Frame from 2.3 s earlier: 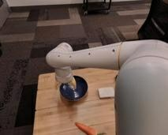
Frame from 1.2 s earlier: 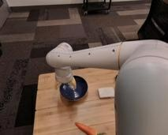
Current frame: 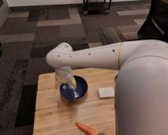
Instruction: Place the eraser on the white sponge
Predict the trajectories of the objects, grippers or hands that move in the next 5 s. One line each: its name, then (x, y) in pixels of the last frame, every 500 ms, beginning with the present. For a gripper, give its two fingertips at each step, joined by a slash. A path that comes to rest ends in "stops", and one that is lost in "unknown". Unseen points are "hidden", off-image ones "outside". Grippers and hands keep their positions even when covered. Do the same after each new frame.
robot's right gripper: (59, 88)/(75, 87) (59, 88)/(75, 87) (59, 88)/(75, 87) (59, 88)/(75, 87) (59, 88)/(75, 86) (77, 81)/(93, 81) (94, 74)/(109, 76) (99, 70)/(114, 71) (100, 69)/(115, 70) (105, 66)/(119, 65) (111, 71)/(122, 64)

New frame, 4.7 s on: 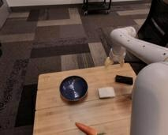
black eraser: (124, 80) (124, 80) (124, 80) (124, 80) (124, 80) (124, 80) (124, 80) (124, 80) (123, 78) (117, 76) (110, 79)
robot's right gripper: (108, 69)/(121, 65) (113, 71)/(122, 63) (113, 71)/(122, 63) (118, 74)/(124, 65) (123, 78)/(125, 68) (124, 80)/(124, 70) (123, 83)/(124, 73) (123, 85)/(123, 75) (123, 78)/(123, 77) (115, 74)/(115, 73) (108, 81)/(108, 80)

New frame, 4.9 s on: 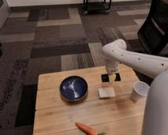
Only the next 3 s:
black eraser: (111, 77) (108, 87) (108, 90) (108, 91) stops
robot's right gripper: (109, 79)/(108, 78) (106, 88)/(106, 87) (107, 90)/(106, 89) (107, 92)/(106, 90) (107, 91)/(106, 90) (109, 96)/(105, 86) (110, 98)/(104, 83)

